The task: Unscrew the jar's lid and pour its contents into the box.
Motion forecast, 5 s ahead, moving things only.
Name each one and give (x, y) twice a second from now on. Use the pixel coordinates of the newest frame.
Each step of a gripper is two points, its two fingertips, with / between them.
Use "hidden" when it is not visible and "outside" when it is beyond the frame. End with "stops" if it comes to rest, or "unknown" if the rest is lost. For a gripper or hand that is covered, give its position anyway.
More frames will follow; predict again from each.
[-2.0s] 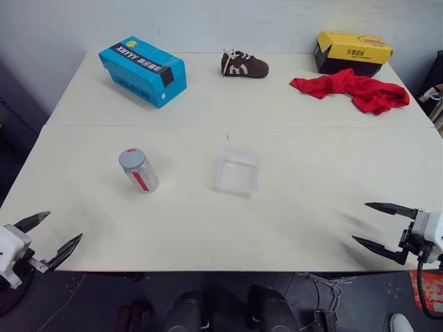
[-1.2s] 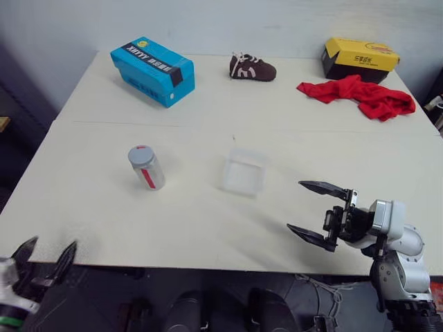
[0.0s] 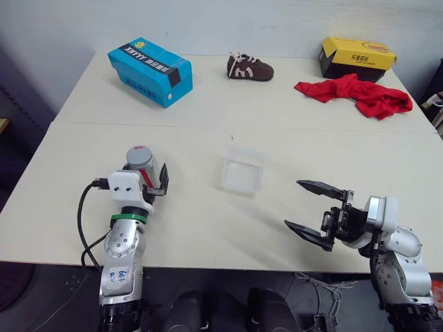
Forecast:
silver jar with red stripe: (146, 169) (153, 165) (174, 159) (213, 165) (220, 171) (226, 182) (220, 173) (223, 175) (225, 179) stops
gray lid with red mark: (139, 156) (149, 151) (170, 146) (211, 149) (219, 155) (225, 167) (218, 155) (222, 157) (224, 161) (224, 163) (224, 167)
left gripper: (129, 162)/(165, 163) (139, 155)/(167, 155) (172, 149)/(191, 161) (220, 152)/(227, 176) (227, 158)/(235, 182) (237, 169)/(243, 196) (230, 159)/(238, 184) (233, 161)/(240, 185) (236, 165)/(243, 189) (235, 166)/(242, 190) (235, 169)/(242, 194)
right gripper: (296, 181)/(284, 221) (302, 188)/(289, 226) (262, 142)/(248, 180) (210, 121)/(198, 161) (207, 135)/(199, 169) (208, 150)/(208, 184) (221, 130)/(216, 173) (215, 126)/(207, 171) (215, 132)/(209, 172) (226, 133)/(223, 172) (230, 131)/(230, 172)

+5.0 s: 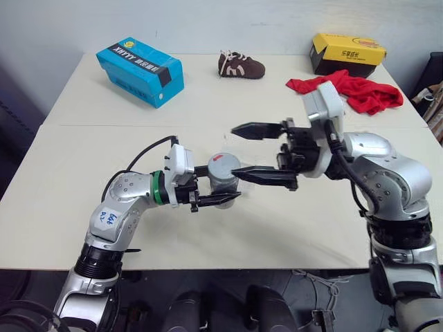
silver jar with red stripe: (224, 182) (225, 181) (225, 182) (226, 182) (226, 182) (225, 181) (225, 181) (226, 181) (226, 182) (214, 156) (215, 134)
gray lid with red mark: (224, 167) (225, 165) (226, 165) (227, 166) (227, 166) (225, 166) (226, 165) (227, 165) (229, 154) (311, 175) (349, 192)
left gripper: (235, 169)/(242, 194) (236, 167)/(242, 192) (237, 168)/(243, 192) (237, 169)/(244, 193) (237, 169)/(244, 193) (236, 168)/(243, 192) (236, 168)/(242, 192) (237, 168)/(243, 193) (237, 169)/(244, 193) (225, 145)/(231, 166) (226, 127)/(232, 139)
right gripper: (230, 131)/(230, 172) (205, 134)/(198, 174) (207, 136)/(203, 176) (210, 138)/(208, 178) (219, 136)/(219, 163) (242, 116)/(243, 131) (225, 131)/(220, 171) (212, 147)/(210, 187) (211, 142)/(210, 166) (304, 166)/(293, 179) (339, 180)/(324, 192)

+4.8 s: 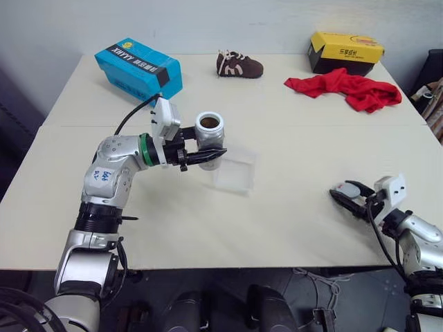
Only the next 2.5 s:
silver jar with red stripe: (210, 141) (224, 124) (237, 107) (248, 114) (200, 113) (105, 133)
gray lid with red mark: (347, 190) (353, 196) (360, 201) (360, 201) (353, 198) (345, 194)
small brown nut: hidden hidden hidden (250, 180) (245, 179) (239, 178)
left gripper: (221, 130)/(227, 150) (234, 121)/(240, 122) (247, 113)/(253, 95) (256, 106)/(267, 112) (201, 108)/(219, 114) (93, 125)/(123, 127)
right gripper: (345, 181)/(330, 190) (331, 178)/(315, 196) (318, 175)/(300, 201) (317, 178)/(298, 202) (313, 174)/(296, 202) (307, 169)/(293, 206)

